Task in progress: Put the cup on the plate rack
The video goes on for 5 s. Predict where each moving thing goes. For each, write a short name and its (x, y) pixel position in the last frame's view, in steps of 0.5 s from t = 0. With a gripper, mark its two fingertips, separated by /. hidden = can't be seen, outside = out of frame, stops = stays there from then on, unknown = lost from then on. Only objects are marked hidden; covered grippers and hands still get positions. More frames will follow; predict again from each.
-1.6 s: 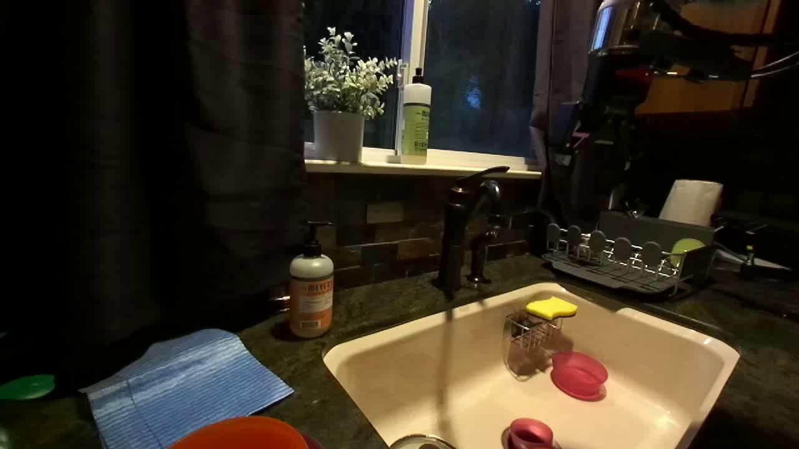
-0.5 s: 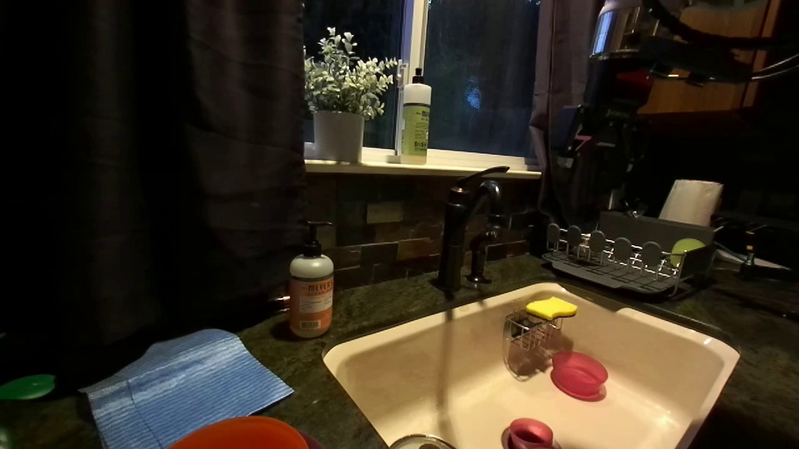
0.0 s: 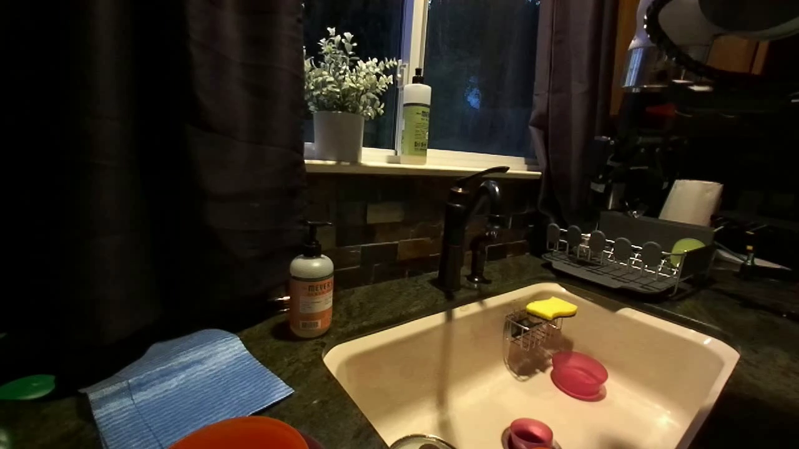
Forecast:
gripper: (647, 203)/(601, 206) (653, 228)/(610, 226) (645, 270)/(611, 270) (643, 311)/(617, 320) (642, 313)/(616, 323) (635, 311)/(611, 321) (608, 344)/(588, 358) (609, 391)/(583, 407) (607, 414)/(576, 427) (589, 407)/(556, 417) (577, 419)/(544, 425)

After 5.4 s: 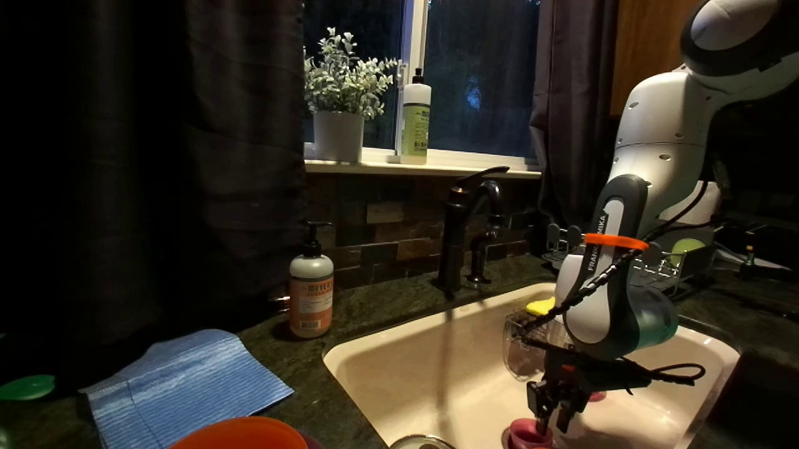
pink plastic cup: (529, 443) (533, 442) (533, 432) (541, 410) (542, 350) (543, 285) (568, 243) (587, 217) (602, 210) (617, 202) (647, 207)
gripper: (562, 428)/(541, 431) (552, 436)/(551, 436) (549, 421)/(548, 422) (557, 398)/(555, 399) (558, 340)/(556, 340) (562, 275)/(560, 275) (581, 230)/(580, 230) (622, 205)/(620, 204) (625, 210)/(623, 210) (640, 200)/(638, 200) (670, 198)/(668, 198)

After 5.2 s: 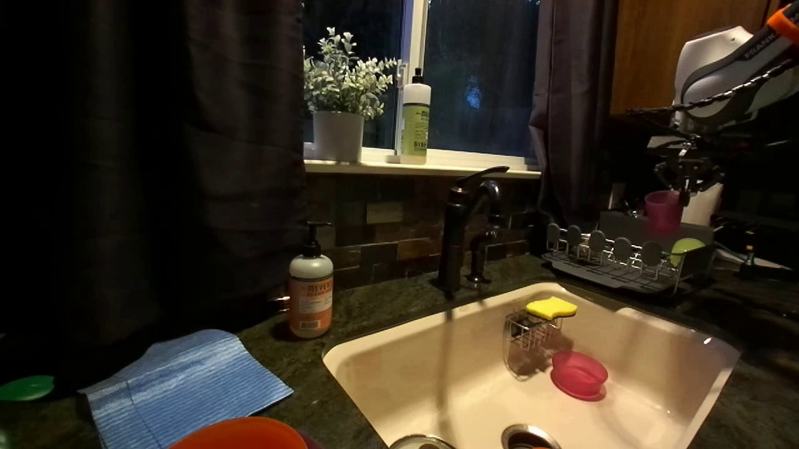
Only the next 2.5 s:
pink plastic cup: (663, 212) (642, 234) (623, 253) stops
gripper: (686, 204)/(684, 204) (689, 222)/(682, 221) (668, 212)/(636, 209) (682, 202)/(636, 200) (682, 235)/(643, 236) (651, 267)/(628, 276)

